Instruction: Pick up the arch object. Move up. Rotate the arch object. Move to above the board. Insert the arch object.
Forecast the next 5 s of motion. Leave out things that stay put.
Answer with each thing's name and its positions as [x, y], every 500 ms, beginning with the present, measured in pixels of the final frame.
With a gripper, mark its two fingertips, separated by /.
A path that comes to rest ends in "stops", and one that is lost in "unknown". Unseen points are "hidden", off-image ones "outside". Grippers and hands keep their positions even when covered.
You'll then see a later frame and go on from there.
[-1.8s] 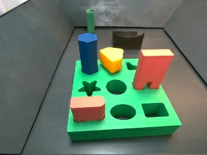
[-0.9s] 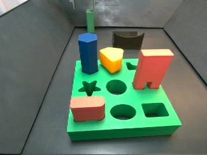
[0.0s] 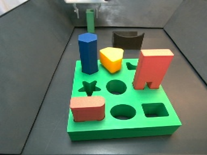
green arch block: [91, 21] [91, 21] [92, 19] [92, 16] [92, 11] [93, 6] [94, 1] [93, 0] [92, 8] [91, 16] [93, 28]
gripper: [97, 18]/[81, 19] [93, 19]/[86, 19] [95, 17]/[87, 17] [95, 15]/[87, 15] [94, 7]/[86, 7] [96, 1]/[88, 1] outside outside outside [96, 14]/[86, 13] [96, 27]/[87, 27]

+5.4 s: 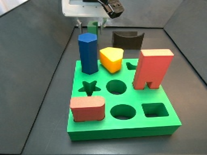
green arch block: [93, 34] [93, 34] [93, 34] [93, 34] [93, 34] [93, 34] [93, 34] [93, 34] [93, 34] [90, 27] [84, 15]
gripper: [100, 34]/[84, 34] [102, 25]/[82, 25] [102, 17]/[81, 16] [101, 19]/[83, 15] [98, 20]/[85, 15] [95, 21]/[88, 14] [91, 21]/[91, 14] [91, 27]/[92, 20] [91, 37]/[92, 32] [88, 29]/[88, 25] [82, 16]/[83, 13]

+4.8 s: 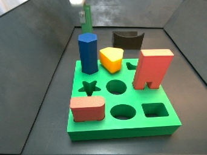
green arch block: [86, 20] [81, 8] hidden hidden hidden hidden hidden hidden hidden hidden [129, 10]
gripper: [84, 21]/[85, 18] [79, 6]/[80, 4] outside outside outside outside outside outside outside outside [139, 3]/[122, 2]

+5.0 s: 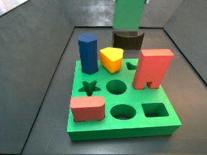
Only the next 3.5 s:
green arch block: [129, 10] [136, 22] [142, 34] [148, 45] [147, 48] [143, 49] [140, 52] [139, 60]
gripper: [139, 3]/[122, 2] [146, 24]/[130, 24] [152, 36]/[138, 35] [157, 48]/[144, 47] [155, 49]/[142, 49] [149, 50]/[136, 51] [148, 53]/[136, 53] [146, 64]/[134, 65]

